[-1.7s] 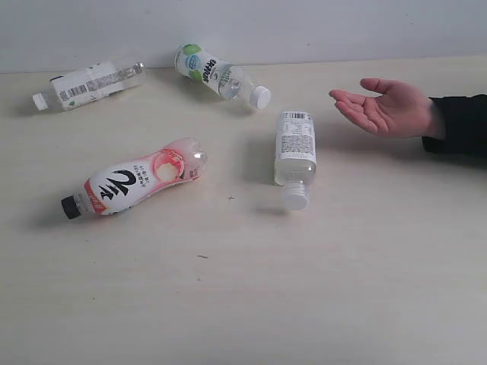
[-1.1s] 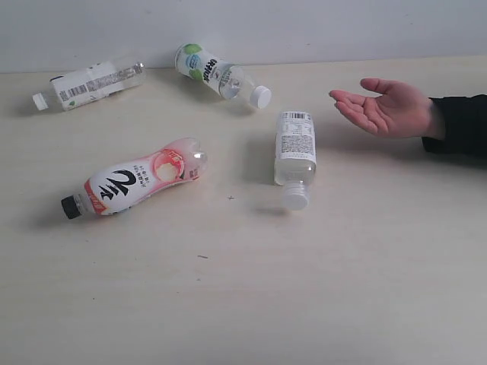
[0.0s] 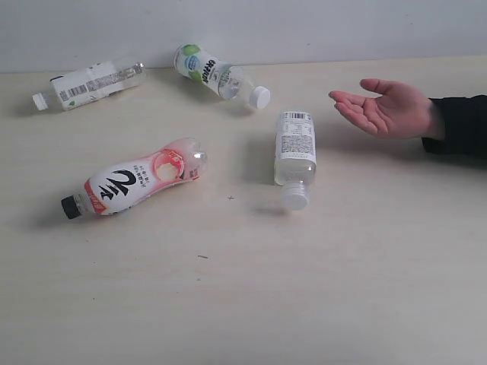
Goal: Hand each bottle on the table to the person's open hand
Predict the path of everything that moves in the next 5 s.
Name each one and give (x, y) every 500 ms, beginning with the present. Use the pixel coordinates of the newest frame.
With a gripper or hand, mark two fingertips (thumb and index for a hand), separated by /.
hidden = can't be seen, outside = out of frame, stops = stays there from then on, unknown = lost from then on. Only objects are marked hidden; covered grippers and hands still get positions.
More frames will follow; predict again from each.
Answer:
robot's left gripper: outside outside outside outside outside (40, 16)/(48, 21) (59, 17)/(68, 23) (70, 41)/(77, 49) (114, 124)/(130, 161) (122, 140)/(143, 177) (128, 160)/(148, 197)

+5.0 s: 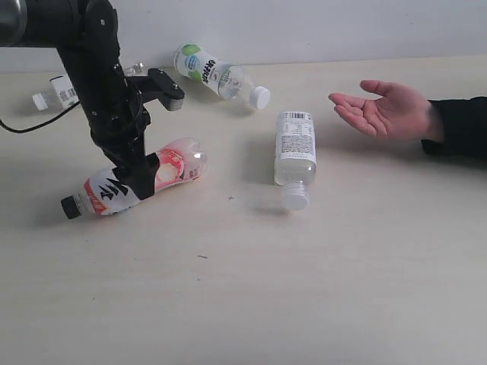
pink-labelled bottle with black cap: (138, 178) (140, 154) (142, 130) (263, 122) (362, 106) (381, 86) (381, 87) (379, 96) (379, 100) stops
person's hand: (361, 84)/(329, 97) (361, 84)/(329, 97) (361, 84)/(330, 97) (361, 84)/(330, 97) (361, 85)/(330, 97) (361, 85)/(331, 97) (361, 86)/(330, 100) (362, 88)/(332, 104) (363, 89)/(333, 106) stops
robot's left gripper: (128, 160)/(148, 197) (131, 175)/(146, 203) (129, 134)/(157, 151) (231, 141)/(273, 153) (341, 117)/(393, 119) (370, 94)/(417, 81) (375, 100)/(411, 75) (371, 116)/(400, 88) (371, 112)/(400, 85) (370, 113)/(400, 85) (371, 116)/(401, 89)

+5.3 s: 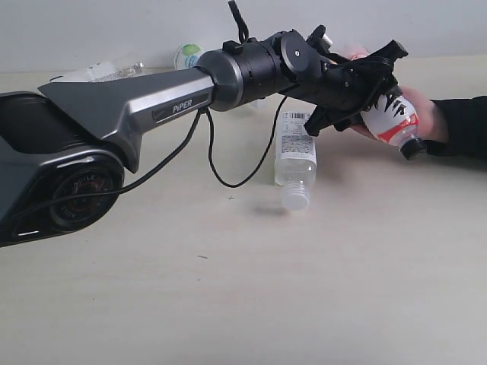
pink-labelled bottle with black cap: (380, 103) (381, 103) (383, 103) (384, 103) (390, 98) (413, 89) (438, 81) hidden hidden hidden hidden
person's hand: (364, 90)/(335, 107) (364, 89)/(334, 107) (365, 89)/(333, 107) (365, 88)/(333, 107) (370, 81)/(341, 94) (394, 64)/(373, 72) (421, 50)/(397, 65) outside outside outside (367, 72)/(342, 71)
robot's left gripper: (371, 116)/(401, 90) (371, 116)/(402, 90) (364, 128)/(412, 88) (367, 134)/(421, 99) (382, 96)/(431, 77) (394, 59)/(395, 59) (363, 35)/(364, 35) (317, 54)/(317, 54) (206, 37)/(207, 38) (67, 52)/(67, 52) outside

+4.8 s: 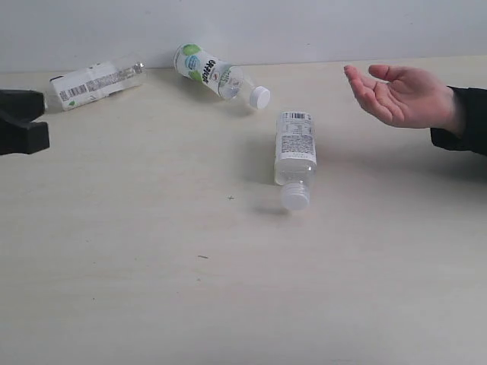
person's hand: (369, 69)/(347, 67) (364, 76)/(334, 76) (360, 80)/(329, 83) stops
robot's left gripper: (40, 99)/(40, 99) outside (46, 146)/(47, 146) (48, 143)/(49, 143) (51, 147)/(52, 147) (30, 141)/(31, 141) outside stops
robot's right gripper: outside outside outside outside outside outside outside (419, 20)/(419, 20) (301, 100)/(310, 99) (282, 144)/(338, 134) (275, 148)/(328, 142)

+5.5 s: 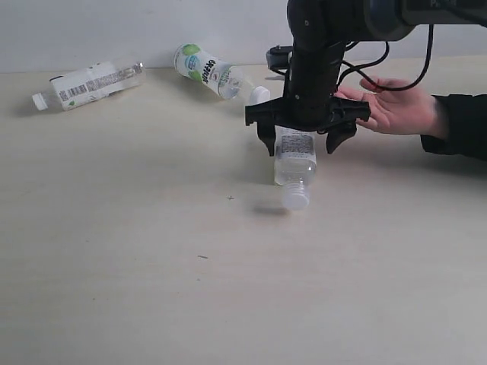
clear bottle with white label: (295, 157) (289, 150) (357, 51) (386, 85) (389, 101) (390, 103) (389, 104) (389, 102) (394, 94) (409, 83) hidden
person's hand: (360, 82)/(329, 86) (360, 84)/(326, 88) (361, 86)/(325, 92) (363, 88)/(327, 95) (364, 89)/(328, 96) (364, 89)/(329, 96) (364, 89)/(329, 95) (365, 87)/(329, 94) (372, 79)/(337, 83) (394, 66)/(366, 63) outside
robot's right gripper: (276, 150)/(328, 148) (276, 151)/(313, 151) (314, 28)/(358, 30) (365, 91)/(408, 87) (366, 90)/(408, 84) (363, 97)/(404, 91) (355, 98)/(412, 89) (354, 78)/(412, 69) (347, 32)/(406, 22) (353, 20)/(377, 18) (333, 7)/(333, 7)

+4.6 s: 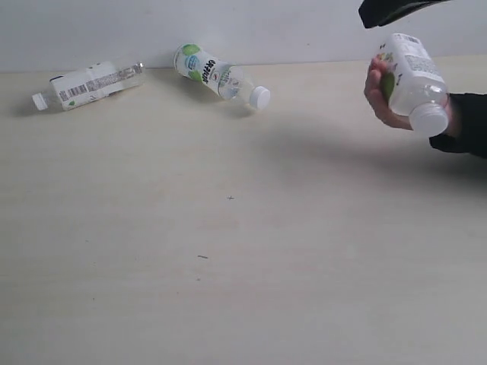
person's hand: (400, 62)/(374, 59) outside outside outside outside outside outside (389, 60)/(361, 86) (354, 76)/(336, 91) (364, 72)/(345, 101) (368, 71)/(340, 95)
robot's right gripper: (361, 26)/(372, 25) outside (313, 8)/(313, 8) (312, 5)/(312, 5) (312, 3)/(312, 3) (312, 3)/(312, 3) (312, 2)/(312, 2) (310, 6)/(311, 6) (305, 3)/(305, 3) outside (242, 52)/(254, 40)

